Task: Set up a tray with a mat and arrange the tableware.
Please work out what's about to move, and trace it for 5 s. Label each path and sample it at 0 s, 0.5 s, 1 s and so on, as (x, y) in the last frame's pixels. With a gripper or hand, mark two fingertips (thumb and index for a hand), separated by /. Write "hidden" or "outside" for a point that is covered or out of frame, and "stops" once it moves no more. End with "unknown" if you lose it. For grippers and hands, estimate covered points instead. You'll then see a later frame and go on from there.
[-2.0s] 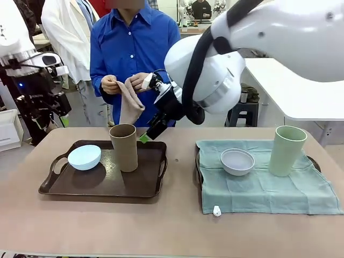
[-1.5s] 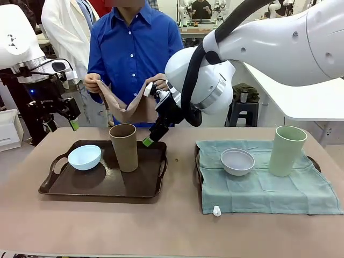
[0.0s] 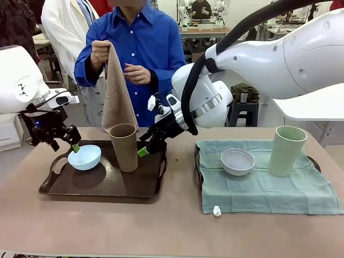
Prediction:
light blue bowl: (84, 157) (84, 157) (84, 157) (84, 157) (84, 157) (86, 154) (81, 137) (71, 110) stops
tall brown cup: (125, 147) (123, 148) (122, 148) (121, 148) (121, 147) (122, 146) (120, 118) (118, 101) stops
beige cloth mat: (118, 95) (124, 93) (129, 92) (130, 95) (132, 97) (132, 102) (126, 100) (120, 89) (112, 136) (103, 157) (101, 174)
hand on the left: (111, 43)/(110, 47) (113, 52)/(112, 57) (117, 60)/(114, 66) (123, 66)/(119, 70) (128, 71)/(123, 74) (127, 75)/(124, 78) (88, 69)/(89, 74) (68, 52)/(67, 58) (51, 123)/(52, 128) (37, 157)/(23, 162) (47, 154)/(37, 163)
hand on the right: (125, 64)/(124, 74) (128, 65)/(128, 71) (130, 66)/(132, 70) (132, 69)/(133, 73) (135, 72)/(135, 77) (136, 78)/(138, 83) (157, 71)/(160, 75) (163, 47)/(166, 52) (162, 129)/(165, 134) (149, 159)/(148, 167) (158, 154)/(164, 165)
robot's left gripper: (76, 151)/(58, 150) (78, 152)/(60, 151) (80, 157)/(63, 156) (75, 157)/(71, 157) (77, 156)/(71, 155) (75, 154)/(74, 154) (70, 142)/(69, 142) (58, 108)/(57, 108) stops
robot's right gripper: (140, 141)/(138, 154) (132, 148)/(130, 160) (129, 145)/(127, 157) (121, 155)/(119, 162) (121, 154)/(121, 162) (121, 157)/(121, 157) (122, 126)/(120, 138) (123, 107)/(121, 124) stops

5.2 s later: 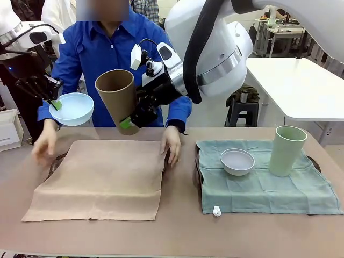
light blue bowl: (71, 109) (71, 109) (71, 109) (72, 113) (77, 128) (82, 142) (84, 143) (88, 149) (93, 155) (96, 158) (97, 161)
tall brown cup: (118, 101) (118, 101) (118, 101) (120, 104) (126, 117) (133, 131) (133, 133) (133, 139) (134, 145) (133, 148) (133, 148)
hand on the left: (52, 153)/(42, 163) (79, 139)/(72, 142) (86, 133)/(81, 137) (110, 122)/(109, 126) (106, 125)/(104, 130) (102, 128)/(99, 133) (105, 127)/(102, 132) (121, 123)/(119, 129) (131, 122)/(129, 128) (126, 124)/(124, 129) (125, 124)/(122, 130)
hand on the right: (162, 152)/(170, 164) (164, 138)/(170, 142) (166, 131)/(168, 138) (164, 121)/(166, 126) outside outside outside outside outside outside outside
robot's left gripper: (58, 107)/(57, 107) (58, 107)/(57, 107) (58, 107)/(57, 107) (58, 110)/(57, 110) (65, 131)/(64, 131) (70, 142)/(69, 142) (72, 143)/(71, 143) (76, 146)/(75, 146) (83, 155)/(82, 155) (87, 158)/(86, 158) (93, 158)/(80, 157)
robot's right gripper: (123, 108)/(121, 125) (123, 108)/(121, 125) (123, 108)/(121, 125) (125, 109)/(123, 126) (134, 123)/(133, 139) (133, 135)/(132, 150) (133, 137)/(132, 152) (134, 144)/(133, 158) (132, 147)/(131, 160) (133, 151)/(132, 164) (132, 153)/(131, 165)

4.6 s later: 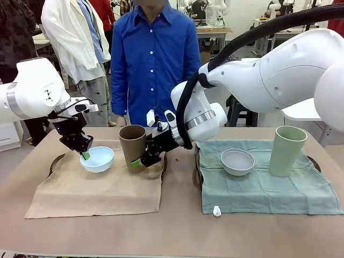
robot's left gripper: (87, 158)/(86, 158) (90, 159)/(84, 159) (92, 157)/(76, 155) (87, 151)/(68, 149) (79, 140)/(60, 134) (72, 123)/(50, 115) (71, 120)/(48, 113) (71, 121)/(48, 114) (71, 121)/(48, 114) (60, 122)/(39, 120) (43, 108)/(26, 117)
robot's right gripper: (133, 152)/(132, 165) (133, 153)/(132, 167) (142, 151)/(138, 165) (163, 147)/(157, 160) (202, 143)/(185, 151) (211, 121)/(181, 126) (209, 116)/(177, 121) (208, 117)/(177, 122) (208, 117)/(177, 122) (245, 114)/(215, 109) (298, 101)/(273, 82)

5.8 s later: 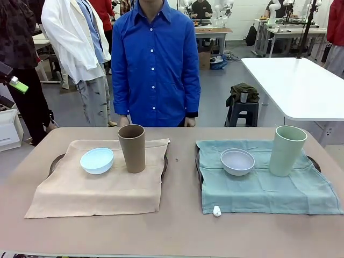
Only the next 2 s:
hand on the left: (129, 123)/(126, 129) (130, 123)/(127, 128) (135, 123)/(132, 128) (128, 124)/(125, 130) (122, 125)/(119, 131)
robot's left gripper: (25, 91)/(13, 106) (28, 90)/(17, 107) (5, 89)/outside outside outside

